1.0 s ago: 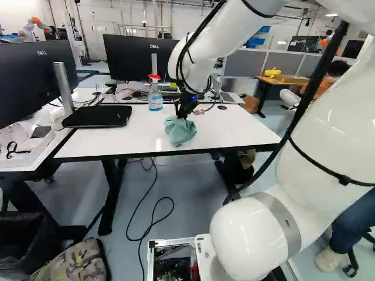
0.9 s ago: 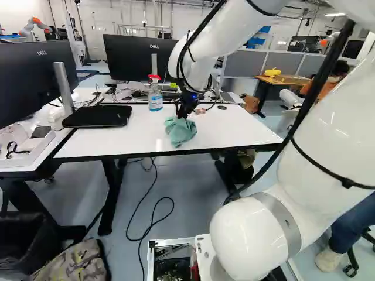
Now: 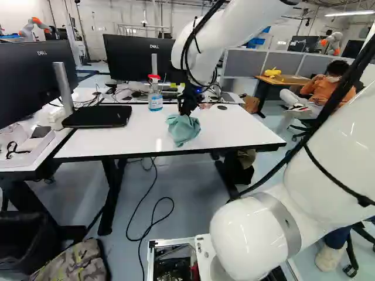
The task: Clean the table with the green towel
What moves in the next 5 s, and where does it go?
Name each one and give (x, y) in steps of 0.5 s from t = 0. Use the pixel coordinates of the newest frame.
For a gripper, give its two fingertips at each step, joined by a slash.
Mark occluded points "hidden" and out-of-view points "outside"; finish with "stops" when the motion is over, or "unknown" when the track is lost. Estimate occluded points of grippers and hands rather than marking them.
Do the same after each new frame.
green towel: (183, 129) (192, 128) (201, 126) (209, 122) (217, 119) (225, 118) (233, 116) (238, 115) (241, 115) (238, 129) (237, 129)
robot's right gripper: (181, 118)/(183, 118) (189, 118)/(191, 118) (199, 116)/(201, 116) (208, 113)/(210, 113) (216, 110)/(218, 110) (225, 109)/(227, 109) (234, 108)/(236, 108) (240, 106)/(242, 106) (241, 105)/(245, 106) (234, 103)/(253, 107) (232, 101)/(256, 107)

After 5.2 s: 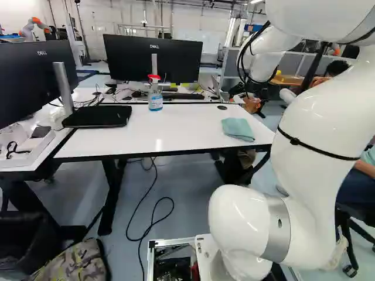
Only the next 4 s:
robot's right gripper: (231, 102)/(255, 107) (228, 103)/(251, 108) (222, 106)/(245, 110) (214, 110)/(237, 114) (205, 116)/(229, 118) (199, 121)/(223, 123) (195, 126)/(219, 126) (193, 128)/(218, 128) (192, 128)/(218, 128)

